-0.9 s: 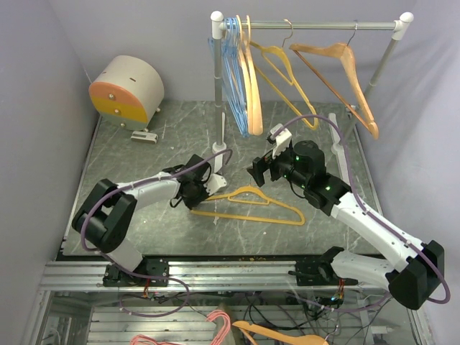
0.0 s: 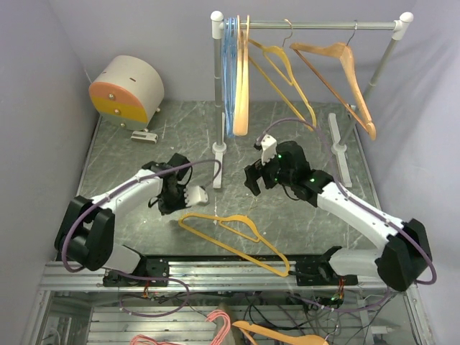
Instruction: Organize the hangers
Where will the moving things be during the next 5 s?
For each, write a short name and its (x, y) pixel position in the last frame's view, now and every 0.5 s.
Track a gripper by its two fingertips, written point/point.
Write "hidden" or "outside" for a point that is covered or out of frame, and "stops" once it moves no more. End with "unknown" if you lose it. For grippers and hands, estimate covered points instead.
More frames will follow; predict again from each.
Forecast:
left gripper: (162, 215)/(171, 211) (163, 214)/(172, 211) (164, 214)/(174, 211) (165, 213)/(175, 210) (166, 213)/(176, 210) (167, 212)/(177, 209) (168, 212)/(179, 209) (169, 211)/(180, 209) (170, 210)/(181, 208) stops
right gripper: (245, 183)/(257, 196) (245, 184)/(256, 197) (245, 186)/(256, 198) (245, 188)/(256, 200) (245, 190)/(255, 201) (245, 191)/(255, 203) (245, 193)/(255, 204) (245, 195)/(254, 206) (245, 197)/(254, 207) stops

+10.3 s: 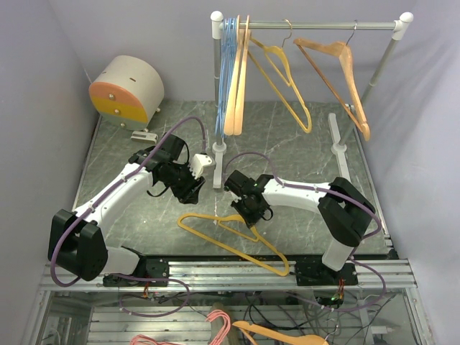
left gripper: (183, 203)/(197, 203) (182, 205)/(196, 205) (181, 208)/(194, 209) (185, 215)/(196, 219) (178, 213)/(191, 215) (170, 212)/(185, 212) (167, 208)/(181, 205) (167, 204)/(179, 199) (166, 203)/(178, 198) (166, 209)/(178, 206) (166, 216)/(178, 214)
right gripper: (245, 219)/(250, 226) (245, 219)/(250, 226) (243, 218)/(248, 226) (244, 218)/(249, 226) (241, 217)/(247, 226) (237, 216)/(244, 227) (234, 219)/(244, 232) (232, 220)/(243, 234) (229, 218)/(240, 232) (233, 219)/(241, 230) (236, 220)/(242, 229)

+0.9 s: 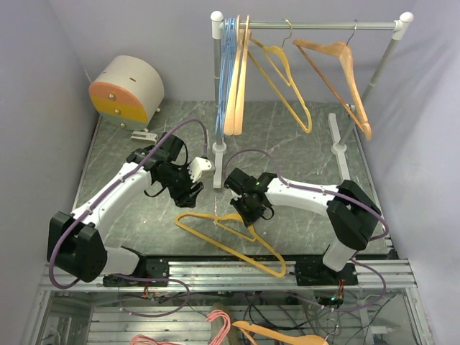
yellow plastic hanger: (235, 239) (237, 239) (235, 241) (232, 243) (231, 244) (231, 244) (231, 244) (231, 244) (231, 244) (229, 244) (226, 245)
left gripper: (180, 207)/(194, 207) (184, 214)/(196, 217) (179, 214)/(192, 216) (172, 212)/(187, 212) (167, 209)/(181, 206) (167, 204)/(180, 199) (166, 204)/(179, 199) (166, 208)/(178, 205) (166, 214)/(178, 213) (168, 220)/(178, 221) (170, 226)/(178, 230)
right gripper: (243, 218)/(248, 226) (244, 218)/(249, 226) (241, 217)/(247, 226) (238, 216)/(245, 226) (235, 219)/(244, 231) (232, 220)/(243, 234) (230, 218)/(241, 232) (232, 219)/(241, 231) (235, 220)/(241, 229) stops

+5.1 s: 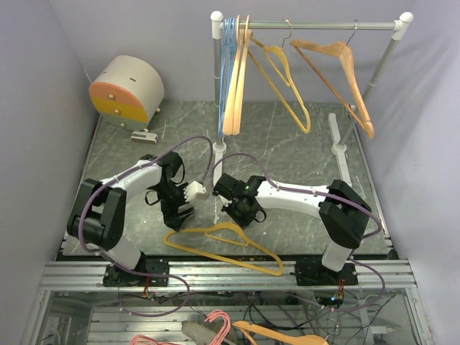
left gripper: (170, 227)/(178, 231) (166, 220)/(176, 219) (161, 211)/(173, 205) (161, 212)/(173, 205) (160, 213)/(173, 206) (159, 216)/(171, 209) (157, 219)/(169, 213) (158, 224)/(171, 222) (161, 227)/(173, 228) (167, 228)/(177, 231) (174, 226)/(182, 230)
right gripper: (236, 220)/(242, 228) (230, 222)/(240, 233) (223, 225)/(237, 239) (221, 224)/(236, 238) (218, 224)/(235, 237) (221, 225)/(235, 236) (226, 226)/(236, 235) (228, 224)/(236, 232) (230, 220)/(238, 228) (232, 219)/(240, 227) (236, 217)/(244, 225)

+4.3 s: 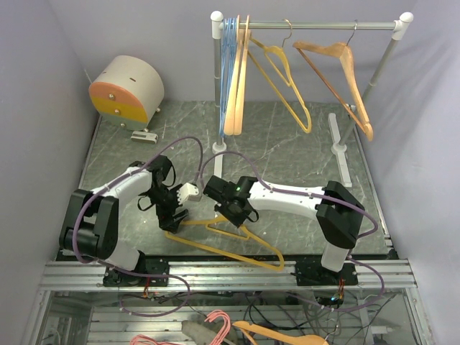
left gripper: (165, 229)/(175, 232) (171, 227)/(180, 230) (177, 225)/(184, 229) (170, 214)/(184, 214) (170, 214)/(183, 215) (172, 216)/(181, 220) (176, 215)/(188, 219) (175, 211)/(191, 214) (167, 210)/(179, 214) (160, 228)/(169, 234) (168, 222)/(178, 227)
right gripper: (230, 219)/(238, 227) (234, 218)/(242, 226) (239, 217)/(246, 224) (235, 219)/(242, 227) (237, 218)/(245, 226) (241, 216)/(249, 225) (244, 216)/(252, 224) (244, 217)/(252, 226) (244, 220)/(252, 228) (243, 223)/(252, 233) (240, 227)/(251, 240)

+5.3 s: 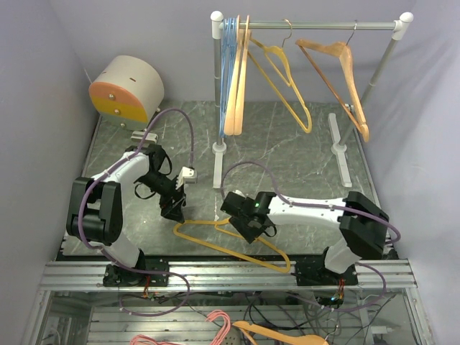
yellow plastic hanger: (236, 241) (236, 241) (236, 241) (225, 234) (212, 225) (209, 225) stops
left gripper: (172, 218)/(183, 223) (156, 210)/(171, 212) (140, 203)/(159, 203) (137, 204)/(157, 203) (137, 204)/(157, 203) (142, 201)/(160, 202) (149, 198)/(165, 200) (157, 197)/(171, 201) (160, 196)/(173, 201) (162, 197)/(174, 201) (164, 201)/(175, 205)
right gripper: (238, 229)/(250, 243) (235, 227)/(249, 241) (232, 225)/(247, 239) (210, 216)/(223, 230) (184, 205)/(194, 218) (191, 204)/(201, 218) (200, 203)/(211, 218) (214, 203)/(225, 219) (216, 205)/(227, 221) (211, 203)/(221, 218) (208, 203)/(218, 218)

